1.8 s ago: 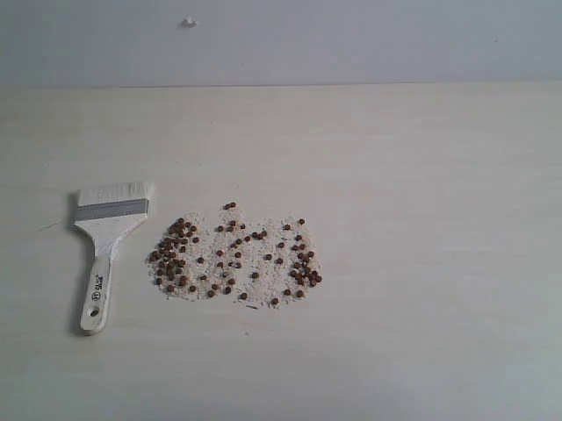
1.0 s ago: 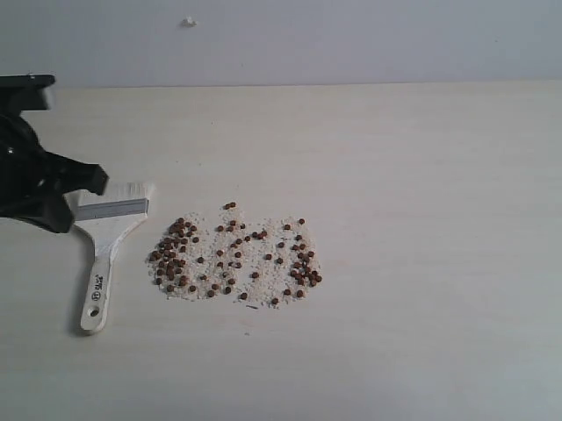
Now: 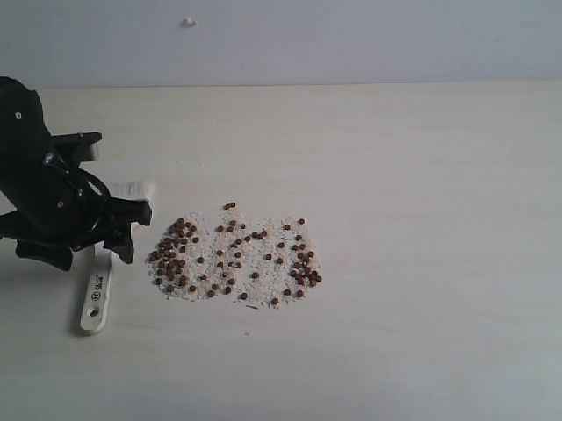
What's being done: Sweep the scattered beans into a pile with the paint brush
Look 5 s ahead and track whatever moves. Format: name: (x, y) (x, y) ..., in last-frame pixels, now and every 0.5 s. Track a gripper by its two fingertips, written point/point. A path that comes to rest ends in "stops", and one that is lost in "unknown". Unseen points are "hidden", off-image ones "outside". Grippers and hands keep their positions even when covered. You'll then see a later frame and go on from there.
white paint brush: (107, 244) (107, 244) (107, 244) (112, 239) (124, 210) (122, 205) (115, 195) (111, 193) (111, 193) (114, 194) (120, 195)
robot's left gripper: (73, 264)/(132, 258) (75, 277)/(134, 269) (76, 281)/(126, 275) (87, 272)/(115, 272) (95, 228)/(121, 231) (92, 215)/(117, 220) (78, 196)/(103, 203) (76, 189)/(101, 197) (74, 189)/(99, 196) (80, 190)/(105, 197) (87, 191)/(112, 198)
robot's right gripper: outside outside outside outside outside outside outside outside (348, 129)/(349, 127) (219, 211)/(227, 164) (167, 221)/(177, 177)

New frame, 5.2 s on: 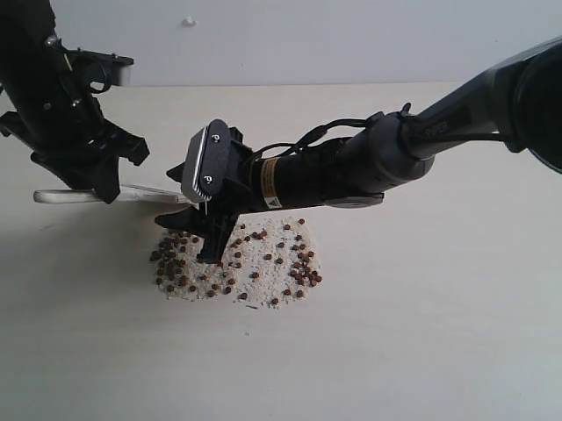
white paint brush: (122, 195) (149, 192) (161, 185) (169, 174) (172, 126) (227, 107) (239, 112) (237, 114) (238, 124) (240, 133) (216, 144)
robot's left gripper: (89, 192)/(114, 198) (123, 189)/(146, 193) (134, 172)/(157, 175) (138, 120)/(173, 126) outside outside (143, 1)/(159, 13) (193, 30)/(208, 44) (218, 8)/(231, 28) (211, 5)/(225, 25) (211, 6)/(225, 24)
robot's right gripper: (159, 220)/(171, 176) (158, 210)/(173, 169) (162, 193)/(166, 179) (163, 177)/(166, 167) (155, 150)/(159, 140) (228, 91)/(234, 89) (232, 95)/(235, 93) (231, 89)/(234, 88) (232, 105)/(235, 104) (234, 117)/(237, 115) (214, 124)/(216, 121)

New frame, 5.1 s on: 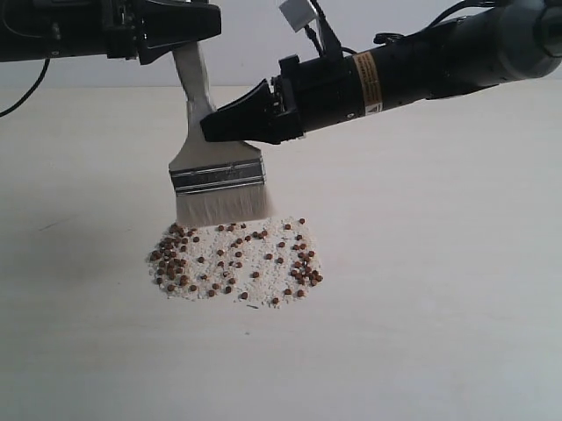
white paint brush: (211, 146) (208, 112) (207, 106) (203, 96) (201, 100) (205, 105) (213, 108) (219, 109) (270, 97) (324, 76) (372, 57)
robot's left gripper: (212, 7)/(224, 22) (212, 3)/(223, 16) outside/(223, 1) outside outside (224, 0)/(226, 2) (238, 5)/(241, 7) (235, 2)/(245, 11) (191, 11)/(192, 11) (56, 45)/(57, 45) outside
robot's right gripper: (204, 128)/(206, 125) (198, 94)/(201, 91) (199, 93)/(203, 90) (196, 75)/(200, 73) (192, 77)/(202, 70) (190, 57)/(202, 45) (192, 55)/(200, 48) (195, 55)/(198, 52) (267, 60)/(273, 56) (318, 17)/(326, 13) outside

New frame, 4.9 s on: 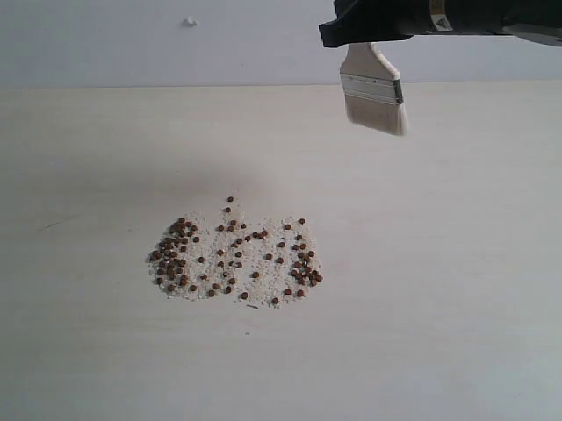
white paint brush: (367, 60) (389, 49) (399, 51) (359, 72) (243, 104) (165, 142) (152, 182) (176, 193) hidden hidden (212, 121)
robot's right gripper: (339, 4)/outside (345, 7)/outside (394, 6)/outside (343, 30)/(355, 19) (232, 50)/(244, 49) (164, 102)/(173, 105) (168, 142)/(176, 145) (197, 148)/(206, 150) (211, 119)/(221, 122) (215, 39)/(225, 39) (199, 78)/(208, 77)

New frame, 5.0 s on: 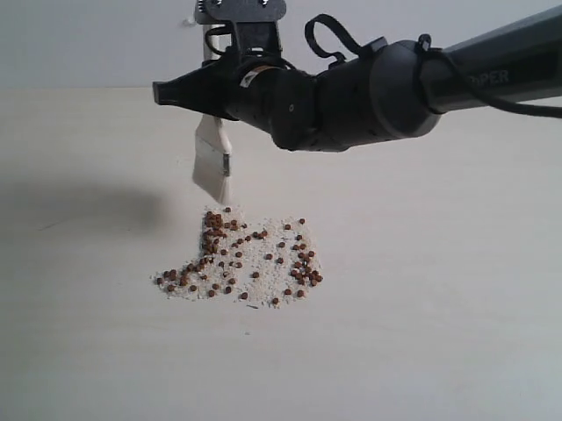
white paint brush: (212, 121) hidden hidden hidden hidden (139, 238) (178, 247) (220, 224) (224, 181) (215, 148) (192, 172)
brown beans and white grains: (244, 260) (244, 260) (244, 260) (244, 260) (244, 260) (244, 260) (245, 259) (255, 257) (262, 255) stops
robot's right gripper: (199, 78)/(208, 77) (80, 147)/(92, 147) (152, 170)/(163, 171) (191, 156)/(202, 156) (103, 168)/(115, 164) (103, 204)/(114, 197) (160, 193)/(168, 190) (211, 173)/(219, 172) (223, 140)/(231, 140) (216, 95)/(225, 97) (185, 120)/(195, 123)

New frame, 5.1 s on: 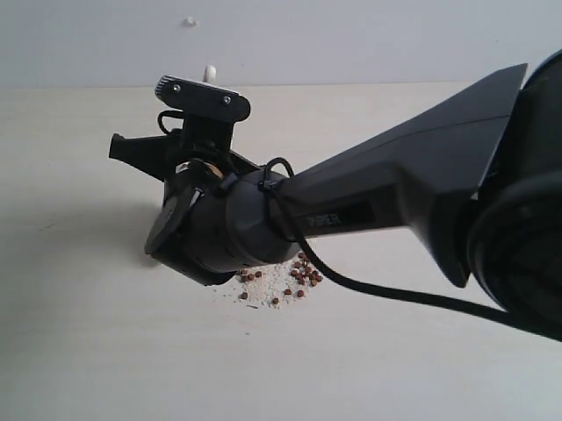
white paint brush: (186, 180) hidden hidden hidden hidden (195, 153) (207, 175) (226, 212) (262, 217) (252, 196) (262, 182)
brown beans and white grains: (262, 255) (268, 259) (273, 261) (275, 262) (276, 262) (276, 262) (276, 262) (276, 262) (284, 260) stops
robot's right gripper: (189, 133)/(199, 135) (268, 138)/(277, 140) (220, 109)/(230, 112) (256, 124)/(264, 127) (282, 117)/(290, 119) (187, 79)/(198, 78) (179, 154)/(189, 153) (218, 169)/(228, 170) (268, 175)/(277, 176) (262, 155)/(271, 155) (229, 148)/(237, 142)

